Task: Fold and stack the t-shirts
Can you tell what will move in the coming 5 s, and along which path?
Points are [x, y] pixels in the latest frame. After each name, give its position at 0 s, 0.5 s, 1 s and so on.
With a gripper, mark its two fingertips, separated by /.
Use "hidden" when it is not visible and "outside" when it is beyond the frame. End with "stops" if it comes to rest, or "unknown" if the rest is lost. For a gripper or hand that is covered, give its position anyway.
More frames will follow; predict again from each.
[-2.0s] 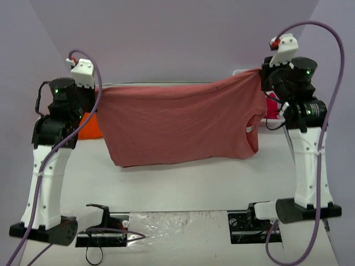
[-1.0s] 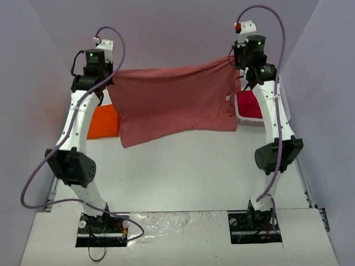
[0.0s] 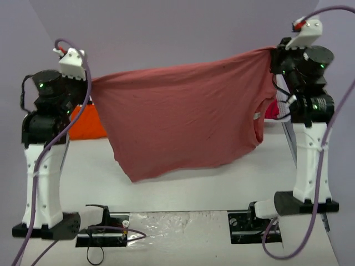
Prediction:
salmon-pink t-shirt: [183, 116] [183, 121] [182, 125] [182, 129] stops
robot's left gripper: [89, 88]/[89, 88] [115, 103]/[115, 103] [119, 101]/[130, 105] [111, 106]/[124, 111] [112, 141]/[123, 147] [124, 149]/[129, 154] [128, 165]/[132, 172] [129, 167]/[132, 174] [134, 172]/[136, 180] [131, 177]/[131, 178] [129, 173]/[129, 173]
robot's right gripper: [271, 50]/[271, 50] [223, 81]/[223, 81] [221, 87]/[238, 85] [225, 94]/[243, 90] [236, 127]/[250, 122] [246, 143]/[256, 138] [247, 147]/[258, 141] [245, 150]/[255, 145] [243, 152]/[253, 147] [243, 150]/[253, 145] [243, 156]/[251, 151]

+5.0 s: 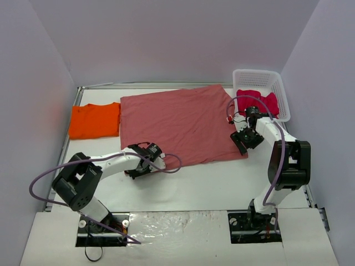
robot's left gripper: [129, 173]/[129, 173] [129, 172]/[129, 172] [127, 170]/[127, 170] [121, 153]/[121, 153] [119, 149]/[119, 149] [118, 137]/[125, 146] [110, 131]/[120, 140] [108, 133]/[117, 141] stops
robot's right gripper: [243, 155]/[251, 150] [244, 159]/[246, 158] [247, 155]/[247, 155] [248, 146]/[248, 146] [237, 141]/[238, 141] [234, 134]/[238, 131] [235, 152]/[239, 147] [225, 159]/[228, 154] [218, 158]/[220, 153] [218, 155]/[218, 155] [210, 156]/[210, 156]

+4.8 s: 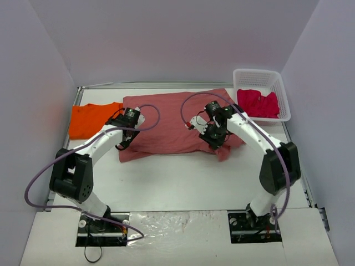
salmon-pink t-shirt: [181, 124] [181, 128] [182, 132] [182, 132] [182, 132] [183, 132] [184, 133] stops
robot's right gripper: [213, 150]/[213, 150] [216, 172]/[216, 172] [215, 175]/[217, 167] [231, 163]/[233, 159] [231, 170]/[234, 166] [232, 168]/[232, 168] [241, 165]/[241, 165] [236, 158]/[241, 152] [216, 163]/[218, 158] [216, 178]/[216, 174] [215, 188]/[216, 183]

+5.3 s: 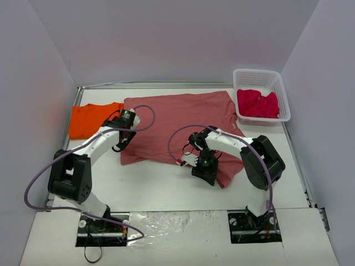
salmon-pink t-shirt: [186, 133] [186, 133] [185, 134] [185, 135] [184, 137] [183, 140] [183, 140] [183, 140] [183, 140] [183, 136] [183, 130]
robot's left gripper: [105, 138]/[116, 145] [106, 139]/[116, 147] [106, 140]/[116, 147] [106, 140]/[116, 147] [106, 140]/[116, 147] [106, 140]/[116, 147] [107, 139]/[117, 146] [110, 141]/[118, 146] [124, 140]/[124, 140] [130, 142]/[130, 142] [132, 132]/[132, 132]
robot's right gripper: [212, 186]/[213, 179] [213, 181]/[213, 180] [213, 180]/[213, 180] [208, 186]/[208, 186] [201, 193]/[201, 193] [198, 198]/[198, 192] [207, 178]/[210, 168] [219, 159]/[223, 155] [224, 153]/[224, 153] [225, 150]/[225, 150] [223, 138]/[223, 138]

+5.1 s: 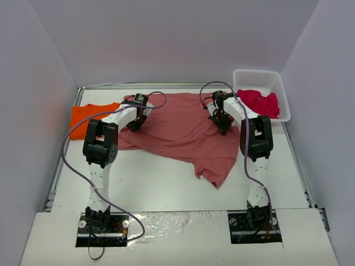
salmon-pink t-shirt: [183, 130] [183, 125] [184, 121] [184, 117] stops
robot's left gripper: [132, 131]/[132, 131] [131, 122]/[131, 122] [127, 121]/[127, 121] [122, 120]/[124, 121] [117, 129]/[121, 132] [117, 128]/[121, 131] [118, 126]/[122, 130] [122, 128]/[124, 131] [125, 131]/[125, 131] [120, 127]/[120, 127] [120, 142]/[120, 142]
robot's right gripper: [223, 135]/[223, 135] [221, 121]/[221, 121] [225, 120]/[225, 120] [222, 115]/[225, 114] [224, 114]/[227, 112] [223, 118]/[225, 117] [221, 119]/[224, 117] [222, 119]/[225, 118] [221, 121]/[224, 120] [221, 123]/[223, 122] [221, 126]/[224, 124]

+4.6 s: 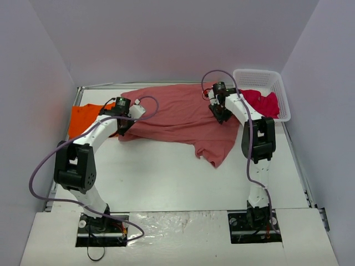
robot's left gripper: [120, 132]/[120, 132] [121, 144]/[121, 144] [125, 159]/[125, 159] [124, 155]/[126, 160] [123, 139]/[128, 148] [109, 144]/[116, 149] [104, 143]/[112, 146] stops
robot's right gripper: [221, 124]/[224, 122] [221, 126]/[224, 124] [222, 126]/[224, 125] [221, 129]/[226, 126] [222, 132]/[227, 128] [219, 158]/[221, 153] [221, 167]/[223, 162] [216, 169]/[218, 163] [214, 165]/[214, 164] [218, 163]/[218, 163] [226, 162]/[226, 162]

